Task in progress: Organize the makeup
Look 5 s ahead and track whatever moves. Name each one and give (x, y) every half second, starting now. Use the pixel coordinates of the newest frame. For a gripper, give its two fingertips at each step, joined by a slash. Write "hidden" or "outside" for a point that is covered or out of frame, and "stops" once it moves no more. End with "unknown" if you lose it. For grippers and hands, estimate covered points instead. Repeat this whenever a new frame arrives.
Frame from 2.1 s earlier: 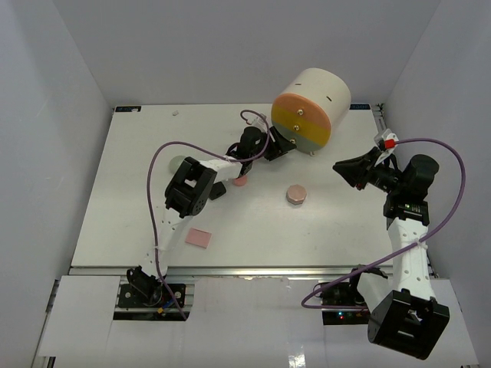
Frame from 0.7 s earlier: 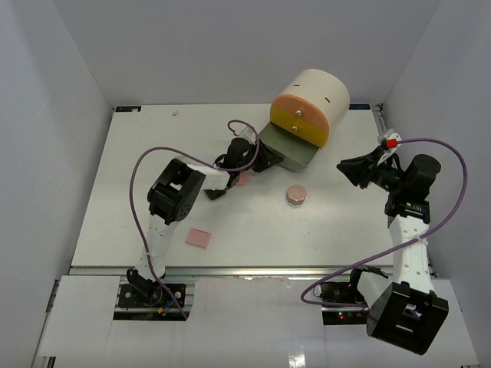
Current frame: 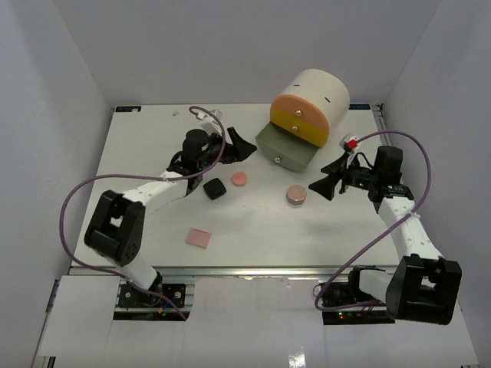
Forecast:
rose-gold faceted jar: (296, 195) (296, 195) (296, 195) (294, 194) (290, 193) (282, 165) hidden (285, 143) (290, 146) stops
black square compact: (215, 189) (215, 189) (215, 189) (215, 189) (215, 189) (215, 189) (215, 189) (215, 189) (215, 189) (214, 191) (235, 164)
robot's left gripper: (240, 149)/(255, 148) (187, 166)/(210, 172) (184, 169)/(207, 175) (185, 169)/(208, 175) (186, 169)/(209, 176) (189, 172)/(212, 179) (191, 175)/(214, 182) (198, 193)/(219, 192) (202, 191)/(224, 185) (203, 188)/(222, 182) (209, 186)/(227, 182)
robot's right gripper: (308, 185)/(320, 170) (292, 202)/(308, 190) (289, 205)/(308, 194) (289, 202)/(308, 190) (282, 201)/(294, 189) (284, 164)/(298, 151) (290, 157)/(311, 145) (299, 162)/(313, 145) (298, 174)/(310, 156) (299, 173)/(311, 156) (302, 172)/(314, 155)

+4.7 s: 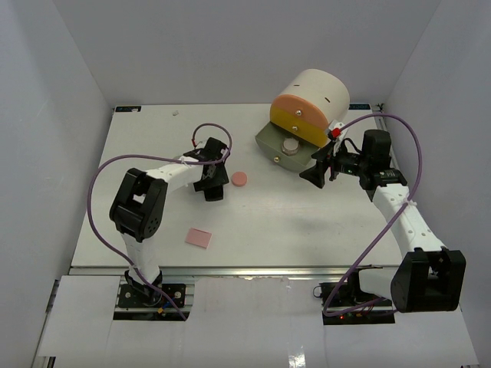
black square compact: (214, 192) (246, 150) (269, 130) (277, 142) (281, 146) stops
round pink puff: (239, 179) (239, 179) (239, 179) (239, 179) (239, 179) (239, 179) (239, 179) (242, 179) hidden hidden (297, 150)
robot's left gripper: (204, 188)/(221, 184) (221, 172)/(239, 168) (267, 112)/(284, 107) (263, 126)/(285, 123) (237, 123)/(262, 122) (172, 190)/(197, 189) stops
robot's right gripper: (299, 173)/(311, 156) (302, 172)/(315, 154) (306, 172)/(318, 155) (310, 171)/(322, 154) (303, 178)/(314, 160) (243, 194)/(254, 176) (230, 185)/(245, 170) (233, 183)/(242, 173) (248, 174)/(256, 162) (289, 146)/(300, 133) (293, 155)/(308, 137)

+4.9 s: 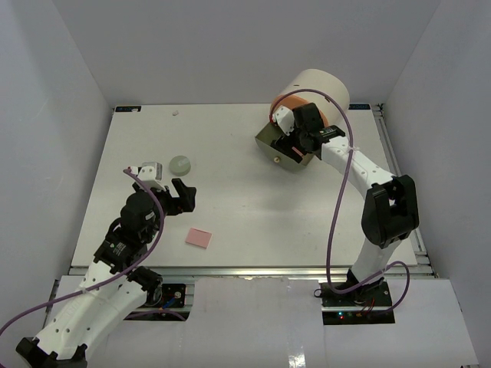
pink rectangular palette: (199, 238) (199, 238) (199, 238) (199, 238) (204, 234) (209, 228) (211, 227) (220, 214) (254, 158) (275, 137) (278, 146)
robot's left gripper: (169, 189)/(195, 188) (183, 209)/(205, 202) (182, 240)/(204, 226) (187, 249)/(206, 230) (197, 237)/(208, 225) (197, 233)/(212, 217) (201, 228)/(216, 215) (210, 218)/(223, 210) (250, 137)/(262, 129) (264, 128)/(282, 117) (256, 117)/(276, 111)
robot's right gripper: (296, 153)/(311, 135) (289, 184)/(296, 164) (290, 190)/(294, 171) (291, 190)/(295, 172) (292, 190)/(296, 171) (292, 192)/(296, 172) (292, 191)/(296, 172) (293, 191)/(297, 172) (296, 189)/(301, 170) (299, 187)/(306, 169) (300, 187)/(306, 169)

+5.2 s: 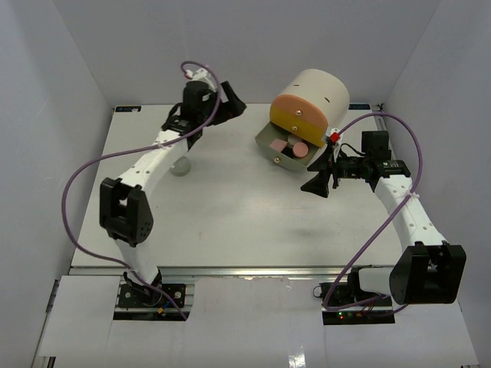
round pale green puff: (180, 166) (180, 166) (177, 163) (175, 185) (174, 191) (178, 192) (205, 184) (261, 139) (286, 147) (291, 151) (291, 151)
robot's left gripper: (222, 114)/(242, 106) (167, 159)/(187, 150) (169, 165)/(190, 159) (170, 169)/(191, 165) (159, 183)/(182, 178) (167, 197)/(189, 191) (192, 191)/(211, 186) (260, 136)/(278, 134) (268, 133)/(287, 130) (244, 119)/(267, 120) (177, 178)/(202, 177)
robot's right gripper: (300, 187)/(307, 169) (300, 187)/(307, 169) (300, 187)/(307, 169) (300, 187)/(307, 169) (300, 187)/(307, 170) (300, 187)/(307, 169) (300, 188)/(307, 171) (301, 187)/(308, 170) (302, 187)/(309, 170) (300, 196)/(306, 177) (270, 183)/(271, 178)

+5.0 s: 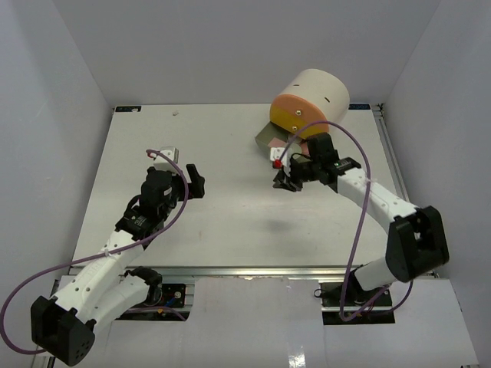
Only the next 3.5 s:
gray-green organizer drawer: (288, 146) (291, 144) (300, 137) (300, 137) (300, 137) hidden (300, 137) (300, 137)
robot's left gripper: (178, 178)/(203, 178) (178, 175)/(203, 175) (179, 175)/(204, 175) (179, 176)/(204, 176) (180, 176)/(205, 176) (190, 175)/(213, 179) (200, 178)/(222, 185) (202, 179)/(223, 187)
robot's right gripper: (272, 187)/(273, 181) (270, 170)/(271, 169) (282, 160)/(296, 144) (287, 156)/(301, 140) (292, 158)/(306, 141) (286, 170)/(303, 152) (326, 188)/(352, 180) (331, 187)/(357, 181)

